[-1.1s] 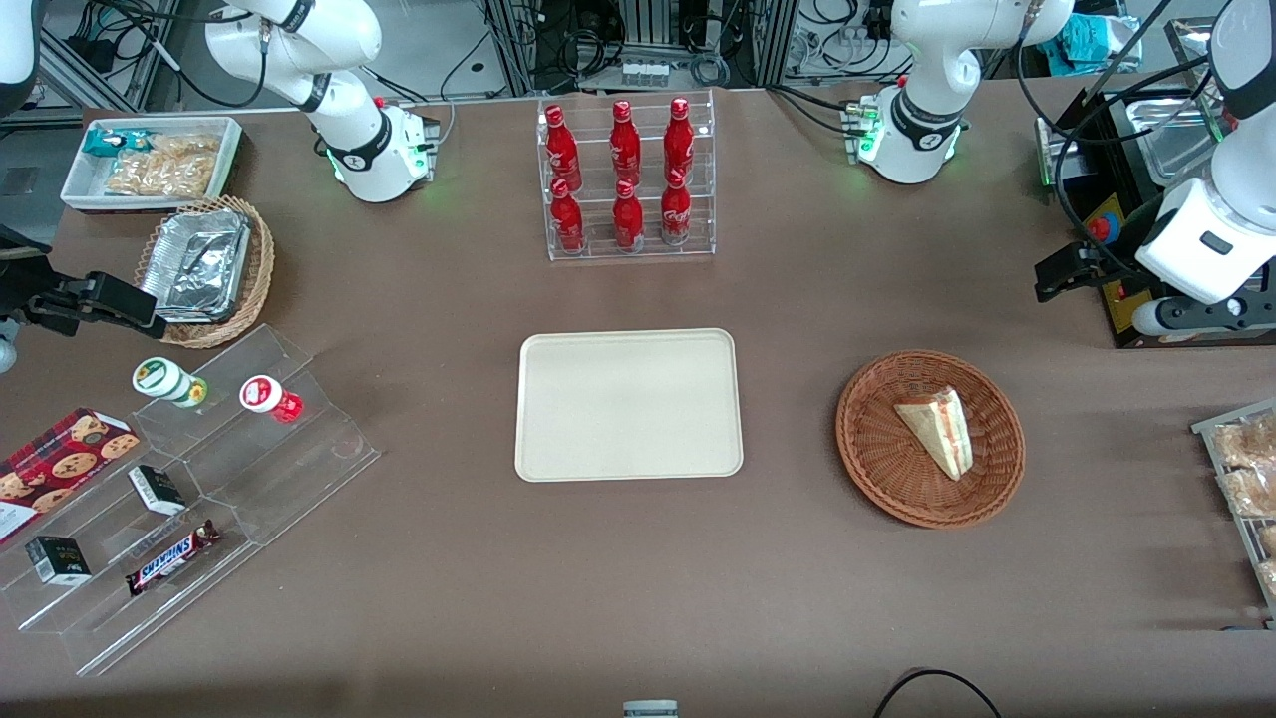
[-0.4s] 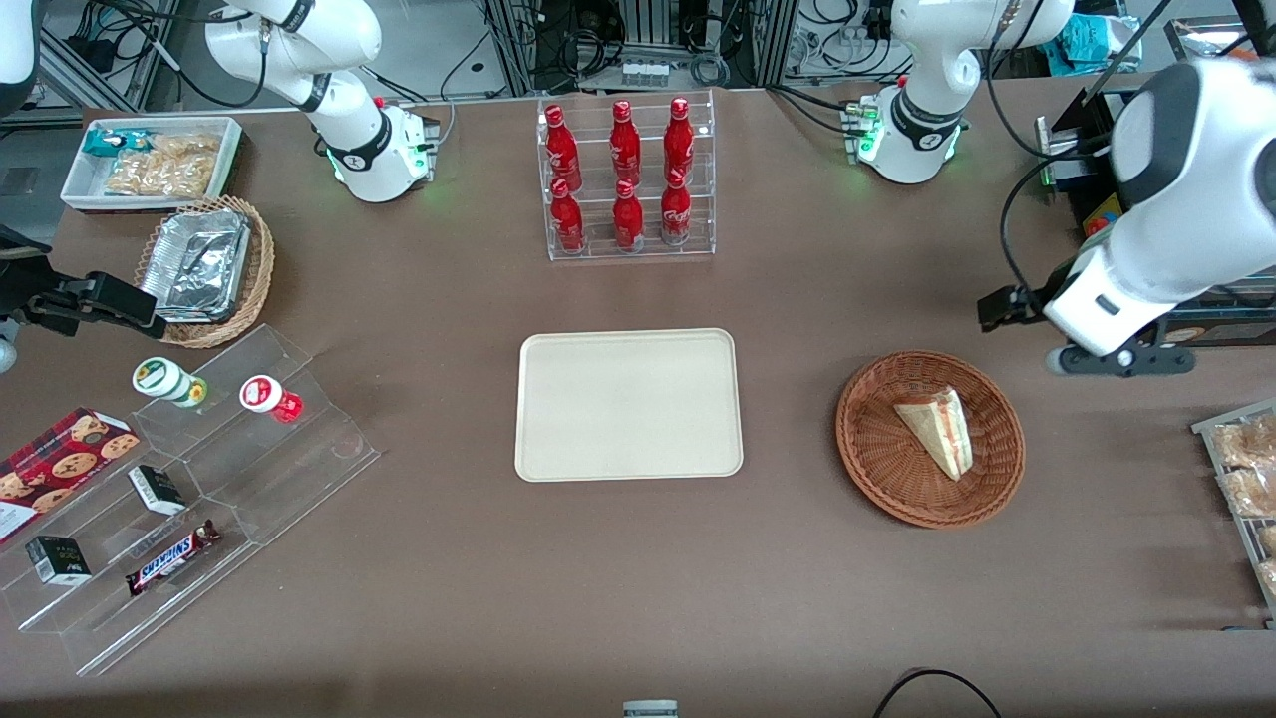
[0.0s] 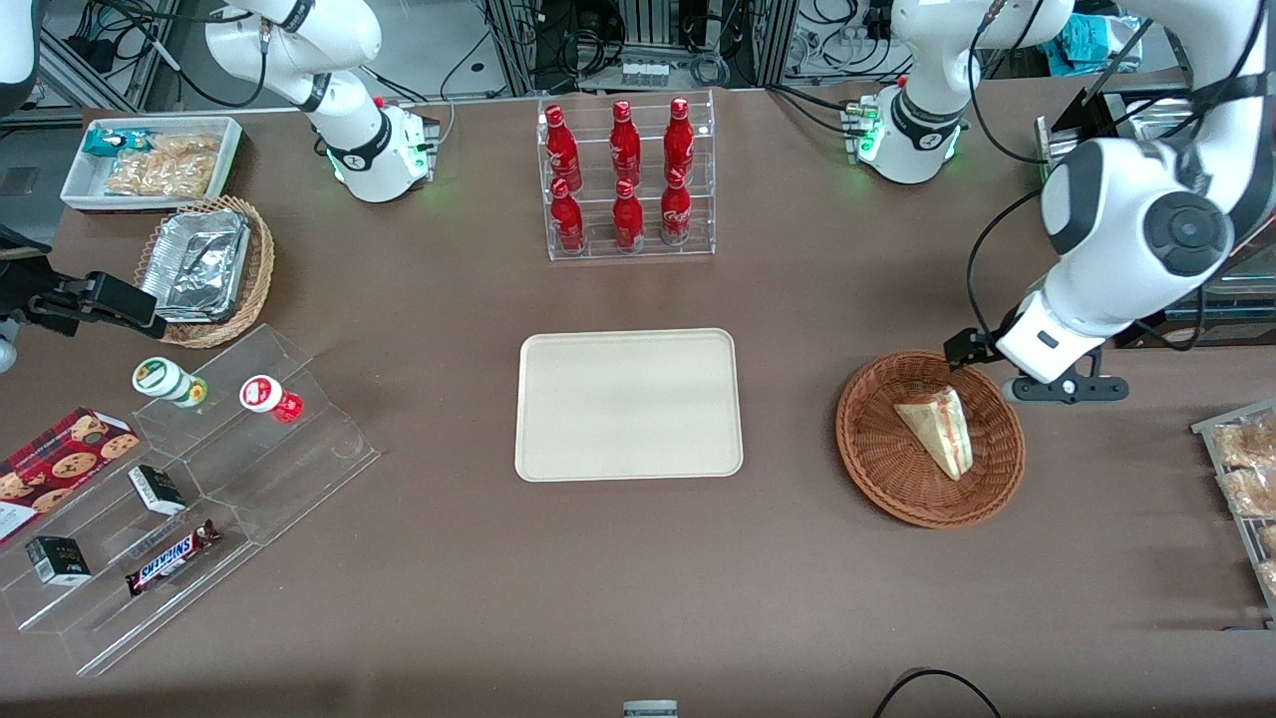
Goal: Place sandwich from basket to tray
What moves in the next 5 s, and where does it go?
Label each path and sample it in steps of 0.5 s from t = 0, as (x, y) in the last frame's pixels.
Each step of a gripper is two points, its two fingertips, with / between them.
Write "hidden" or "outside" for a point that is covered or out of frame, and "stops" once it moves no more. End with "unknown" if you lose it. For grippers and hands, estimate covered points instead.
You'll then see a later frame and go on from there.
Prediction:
triangular wrapped sandwich: (939, 429) (939, 429) (939, 429) (932, 428) (925, 427) (856, 425) (753, 423) (671, 404) (633, 399) stops
gripper: (955, 365)/(1019, 365) (939, 393)/(991, 377) (923, 420)/(962, 390) (915, 416)/(941, 397) (927, 405)/(935, 401) (865, 387)/(873, 387) (746, 382)/(754, 382) (662, 366)/(669, 366) (627, 365)/(635, 365) (612, 373)/(640, 371) (617, 365)/(675, 360)

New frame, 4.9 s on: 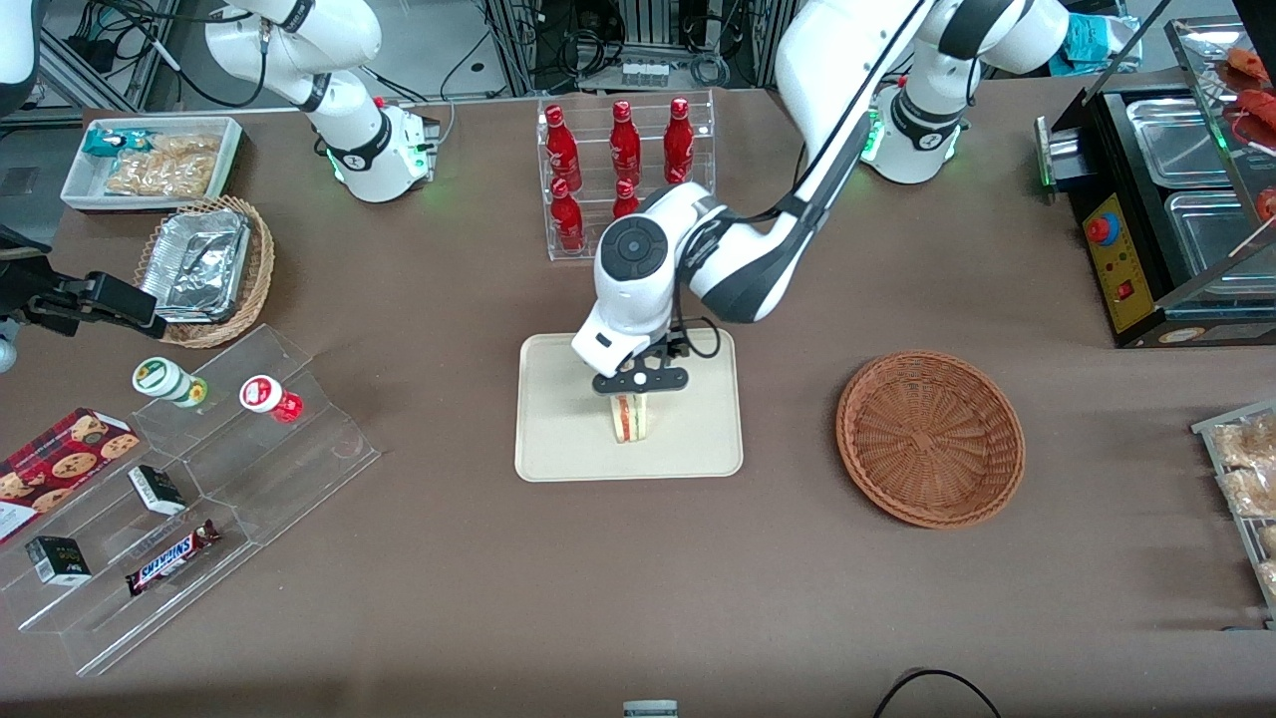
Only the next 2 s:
gripper: (609, 366)/(665, 361) (682, 380)/(741, 366) (790, 378)/(851, 366) (894, 335)/(960, 326) (1004, 307)/(1072, 300)

